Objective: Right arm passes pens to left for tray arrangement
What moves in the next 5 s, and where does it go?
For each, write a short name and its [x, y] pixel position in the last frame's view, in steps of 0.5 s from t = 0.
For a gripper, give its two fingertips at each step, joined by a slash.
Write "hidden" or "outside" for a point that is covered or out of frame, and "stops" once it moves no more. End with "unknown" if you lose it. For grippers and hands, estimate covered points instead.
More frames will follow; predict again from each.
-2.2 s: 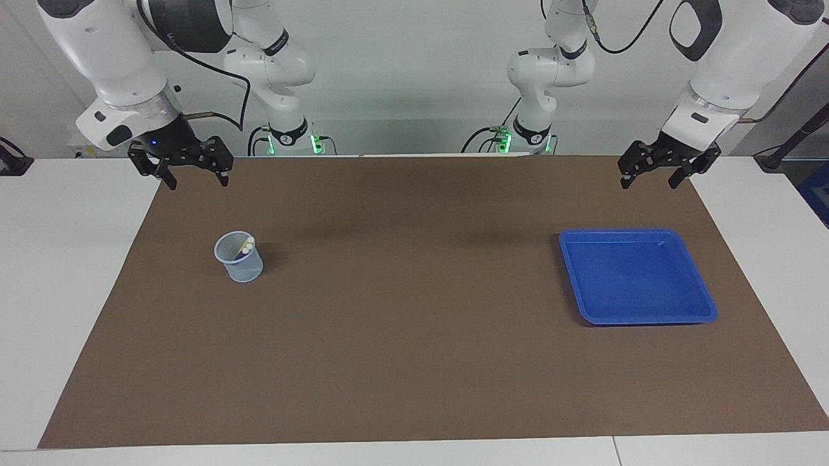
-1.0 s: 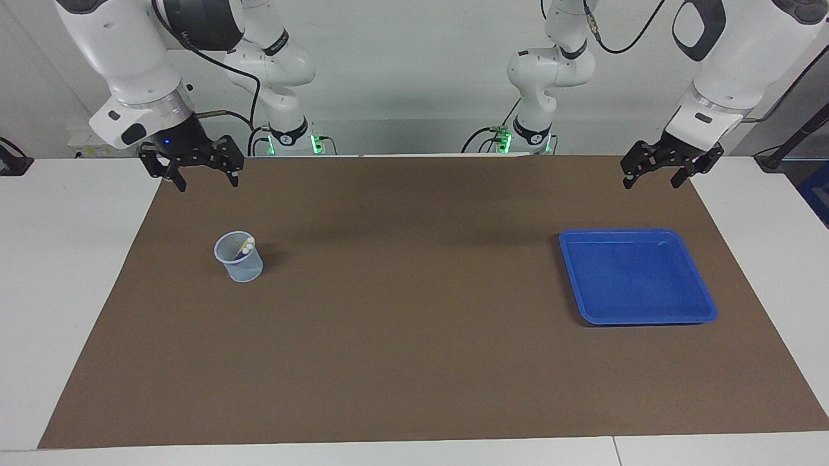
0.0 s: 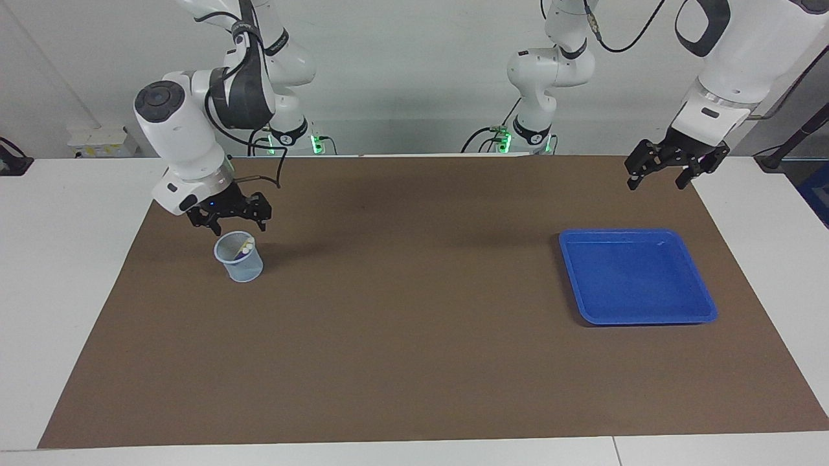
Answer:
yellow pen: [242, 255] [242, 255] [242, 255] [243, 255] [244, 253] [244, 248] [233, 230] [248, 208] [297, 198] [359, 197] [403, 192]
robot's left gripper: [635, 186]/[679, 184] [634, 186]/[679, 185] [643, 185]/[685, 183] [632, 185]/[674, 184] [585, 197]/[620, 195] [542, 199]/[567, 193] [526, 196]/[549, 191] [521, 196]/[535, 185] [516, 195]/[517, 180] [481, 193]/[475, 176] [462, 195]/[448, 177]
robot's right gripper: [221, 233]/[262, 229] [232, 235]/[266, 235] [235, 239]/[264, 240] [243, 242]/[258, 243] [244, 242]/[253, 243] [237, 235]/[245, 235] [219, 218]/[227, 217] [230, 190]/[239, 188] [284, 179]/[292, 177] [345, 179]/[353, 177] [398, 173]/[406, 171]

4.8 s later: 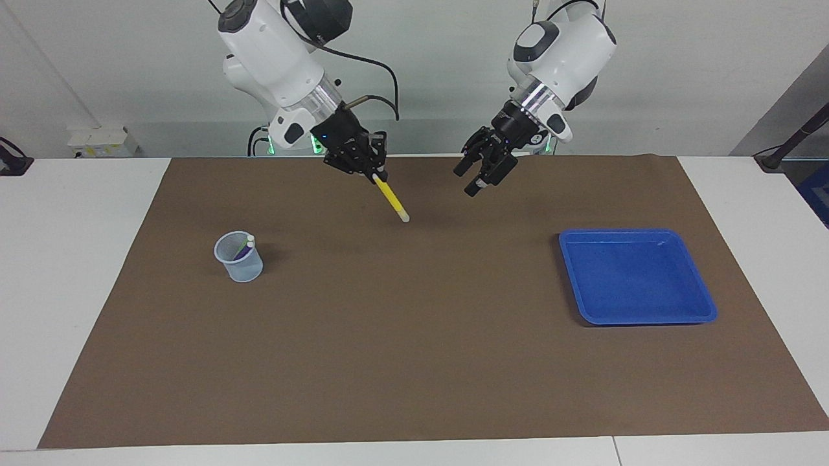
yellow pen: [391, 198] [416, 185] [422, 181] [426, 179] [426, 179] [426, 178] [426, 177] [426, 177] [432, 176] [460, 176] [508, 178]
robot's left gripper: [469, 193]/[457, 175] [457, 198]/[443, 180] [440, 199]/[428, 179] [428, 196]/[421, 183] [427, 194]/[421, 183] [430, 190]/[426, 182] [431, 187]/[429, 183] [431, 187]/[429, 182] [431, 186]/[430, 181] [462, 185]/[463, 181] [508, 188]/[512, 186]
robot's right gripper: [378, 180]/[385, 178] [404, 168]/[411, 166] [412, 161]/[419, 159] [413, 161]/[420, 159] [413, 161]/[420, 159] [413, 161]/[420, 159] [412, 161]/[419, 159] [413, 161]/[420, 159] [401, 163]/[424, 156] [359, 177]/[398, 167] [291, 196]/[332, 187]

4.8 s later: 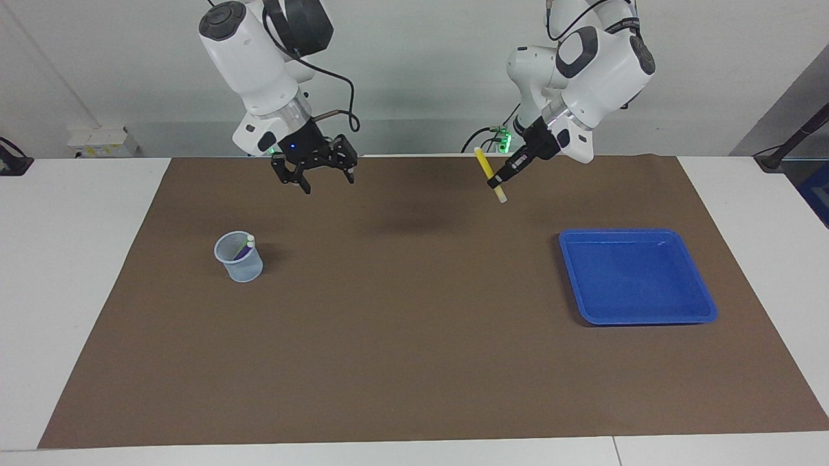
yellow pen: [490, 175] [544, 183] [584, 196] [599, 221] [599, 247] [594, 264] [593, 271] stops
green pen: [240, 252] [240, 252] [240, 252] [240, 252] [240, 252] [240, 252] [239, 248] [239, 232] [253, 213] [310, 201] [370, 201]
robot's left gripper: [492, 186]/[495, 183] [546, 194]/[551, 192] [586, 201]/[592, 201] [599, 233]/[606, 233] [597, 255]/[604, 255] [591, 273]/[597, 273] [591, 280]/[598, 280] [586, 281]/[598, 281] [579, 281]/[604, 281] [579, 271]/[610, 268] [568, 259]/[592, 248]
robot's right gripper: [310, 191]/[351, 181] [264, 208]/[304, 199] [233, 234]/[269, 227] [236, 241]/[264, 236] [239, 241]/[259, 237] [242, 240]/[252, 238] [232, 234]/[239, 232] [221, 219]/[229, 217] [240, 201]/[248, 198] [302, 188]/[309, 185] [359, 186]/[366, 184]

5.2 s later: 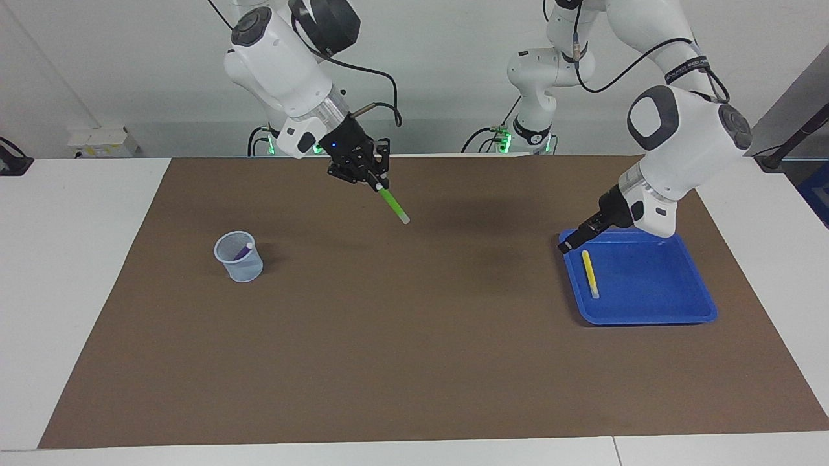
green pen: [392, 203] [430, 201] [458, 190] [466, 187] [465, 187] [465, 186] [466, 184] [481, 181] [513, 176] [559, 175] [616, 181]
robot's left gripper: [564, 250]/[582, 235] [551, 238]/[551, 212] [513, 229]/[507, 201] [495, 208]/[486, 181] [466, 207]/[457, 182] [463, 200]/[459, 189] [462, 195]/[460, 190] [461, 189]/[460, 184] [498, 185]/[498, 180] [553, 183]/[558, 181] [610, 187]/[616, 187]
robot's right gripper: [379, 189]/[386, 186] [416, 185]/[423, 182] [451, 171]/[458, 168] [453, 170]/[459, 168] [452, 170]/[459, 168] [452, 170]/[459, 168] [452, 171]/[459, 169] [447, 172]/[461, 167] [407, 177]/[443, 168] [345, 188]/[383, 180] [277, 214]/[316, 203]

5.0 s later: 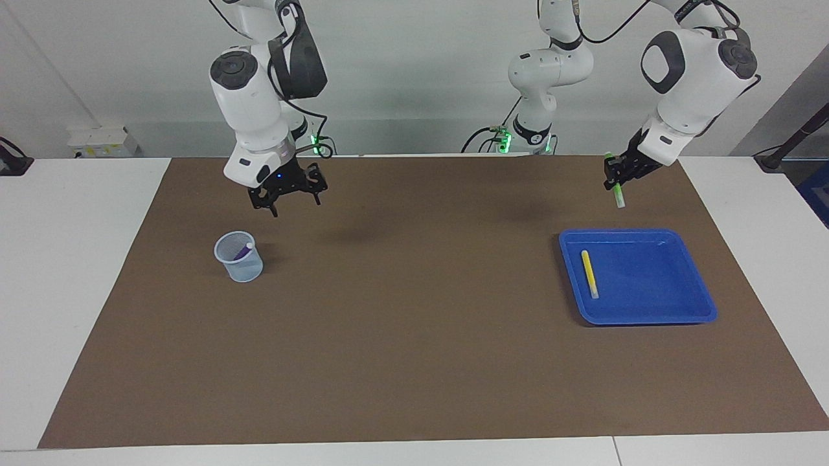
green pen: [615, 180] [630, 205] [628, 231] [622, 254] [621, 263] stops
purple pen: [240, 256] [240, 256] [240, 256] [240, 256] [240, 256] [240, 256] [240, 252] [232, 243] [237, 228] [290, 213] [371, 204]
robot's left gripper: [607, 187]/[614, 186] [623, 212]/[630, 212] [622, 237]/[628, 236] [616, 260]/[622, 260] [616, 268]/[622, 268] [617, 270]/[629, 270] [616, 272]/[634, 272] [621, 264]/[647, 261] [614, 255]/[641, 246] [594, 237]/[616, 220] [575, 222]/[584, 198]
robot's right gripper: [280, 213]/[319, 202] [249, 224]/[285, 213] [240, 242]/[271, 230] [243, 247]/[267, 238] [241, 250]/[261, 243] [243, 251]/[256, 246] [240, 251]/[248, 247] [223, 238]/[231, 234] [221, 219]/[230, 215] [281, 209]/[289, 205] [363, 197]/[371, 194]

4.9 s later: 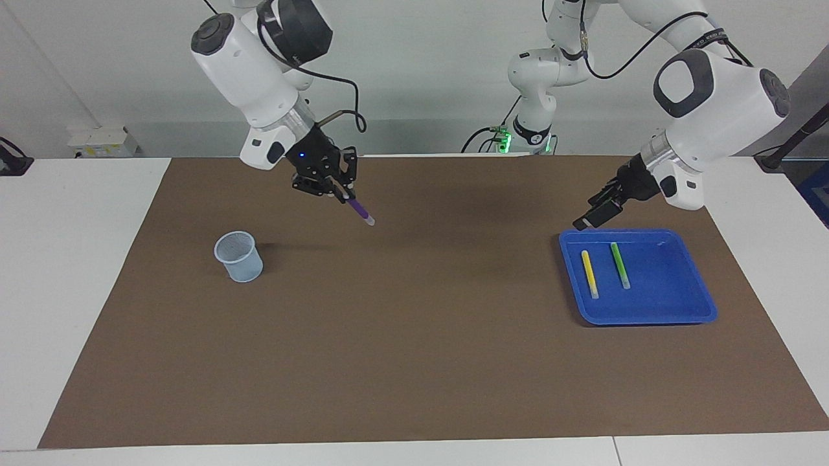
purple pen: [358, 207] [424, 194] [464, 186] [469, 185] [472, 184] [474, 185] [475, 186] [480, 186] [499, 182] [538, 179] [597, 177]
robot's left gripper: [578, 226]/[591, 204] [557, 215]/[552, 187] [517, 208]/[509, 178] [481, 204]/[473, 175] [467, 199]/[460, 175] [472, 196]/[466, 176] [476, 195]/[474, 186] [479, 192]/[477, 187] [488, 190]/[488, 185] [536, 182]/[538, 179] [598, 180]/[604, 179]
robot's right gripper: [347, 200]/[355, 196] [417, 182]/[425, 179] [452, 174]/[460, 171] [457, 174]/[465, 171] [459, 174]/[467, 172] [459, 175]/[467, 172] [459, 175]/[466, 172] [461, 173]/[469, 171] [442, 178]/[470, 169] [369, 187]/[407, 180] [311, 191]/[351, 185]

